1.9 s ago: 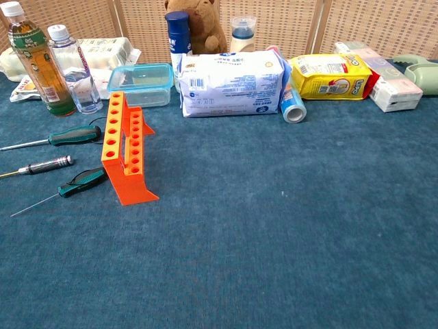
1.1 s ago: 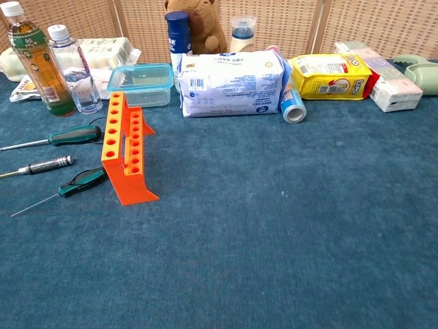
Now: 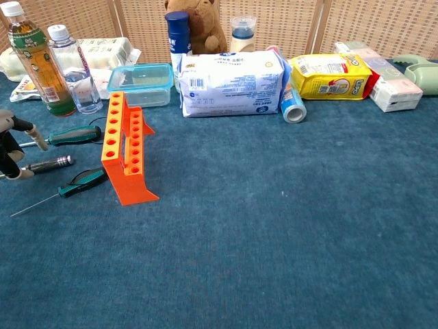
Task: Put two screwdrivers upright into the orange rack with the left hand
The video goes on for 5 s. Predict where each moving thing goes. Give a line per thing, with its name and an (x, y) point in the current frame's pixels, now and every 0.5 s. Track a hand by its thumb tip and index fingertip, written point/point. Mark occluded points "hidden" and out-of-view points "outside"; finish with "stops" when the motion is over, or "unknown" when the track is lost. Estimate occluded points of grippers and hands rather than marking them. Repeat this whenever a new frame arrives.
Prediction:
black and silver screwdriver: (40, 167) (40, 167) (40, 167) (41, 168) (42, 164) (45, 137) (14, 100) (5, 96) (8, 125) (17, 108) (27, 96)
left robot hand: (33, 174)/(47, 149) (49, 172)/(63, 153) (54, 172)/(66, 156) (53, 174)/(65, 162) (54, 171)/(66, 160) (42, 136)/(58, 124) outside outside outside outside (0, 87)/(8, 66)

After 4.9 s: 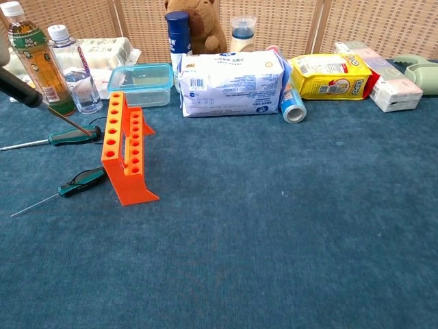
black and silver screwdriver: (24, 94) (39, 106) (41, 108) (44, 103) (58, 98) (93, 123) (117, 143) (118, 144) (118, 144) (119, 139) (119, 137)
left robot hand: (0, 86)/(4, 63) (2, 95)/(25, 80) (8, 99)/(31, 84) (14, 94)/(35, 80) (33, 87)/(53, 74) (52, 84)/(79, 68) (58, 77)/(93, 57) (71, 106)/(121, 38) (107, 135)/(165, 41) (123, 128)/(173, 33) (103, 107)/(141, 8)

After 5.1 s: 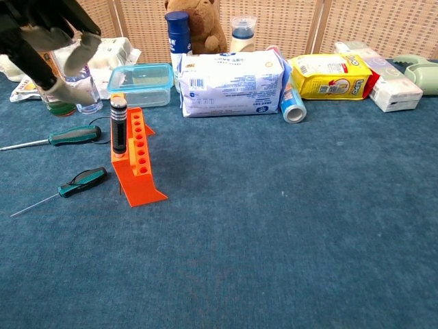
left robot hand: (95, 101)/(130, 0) (96, 107)/(125, 59) (114, 115)/(143, 74) (129, 125)/(158, 87) (128, 140)/(160, 103) (118, 144)/(152, 111) (114, 144)/(148, 112) (98, 141)/(132, 108) (81, 134)/(114, 99) (62, 92)/(96, 44) (17, 69)/(41, 20)

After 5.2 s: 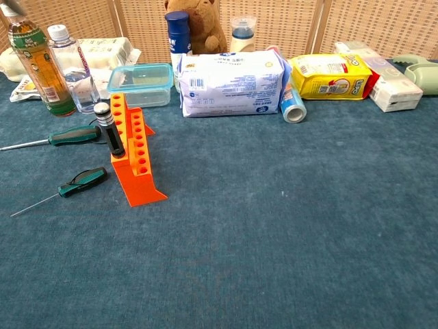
large green-handled screwdriver: (62, 138) (62, 138) (62, 138) (62, 138) (62, 138) (62, 138) (62, 139) (59, 129) (49, 103) (21, 63) (23, 44)
left robot hand: (0, 62)/(21, 14) (14, 99)/(29, 72) (36, 115)/(51, 93) (45, 131)/(58, 109) (60, 145)/(72, 119) (68, 147)/(80, 122) (71, 145)/(81, 125) (65, 133)/(75, 115) (45, 106)/(58, 84) (0, 48)/(17, 29) (0, 31)/(17, 8)

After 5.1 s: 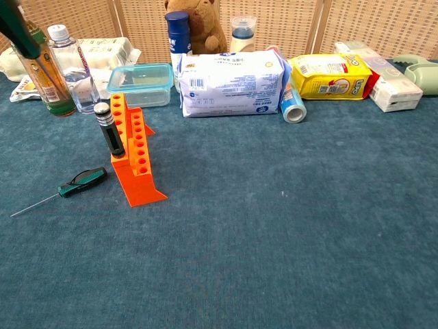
large green-handled screwdriver: (24, 40) (59, 49) (69, 53) (67, 55) (67, 59) (66, 58) (66, 55) (68, 58) (68, 61) (67, 64) (74, 73)
left robot hand: (0, 27)/(17, 3) (38, 42)/(60, 18) (50, 50)/(73, 24) (47, 53)/(70, 27) (48, 57)/(70, 32) (47, 57)/(70, 32) (46, 51)/(68, 26) (49, 55)/(70, 29) (48, 59)/(70, 35) (47, 63)/(69, 39) (54, 70)/(74, 49)

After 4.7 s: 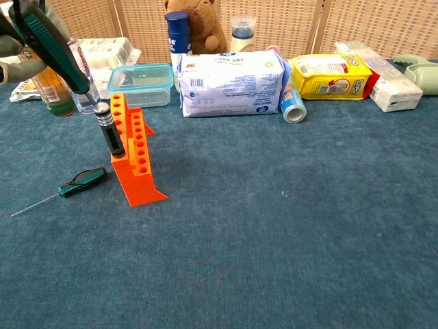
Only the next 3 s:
large green-handled screwdriver: (68, 66) (78, 77) (89, 86) (92, 95) (101, 104) (108, 109) (109, 108)
left robot hand: (47, 64)/(69, 41) (60, 75)/(77, 55) (75, 88)/(94, 70) (78, 96)/(97, 78) (73, 97)/(90, 52) (70, 98)/(86, 37) outside

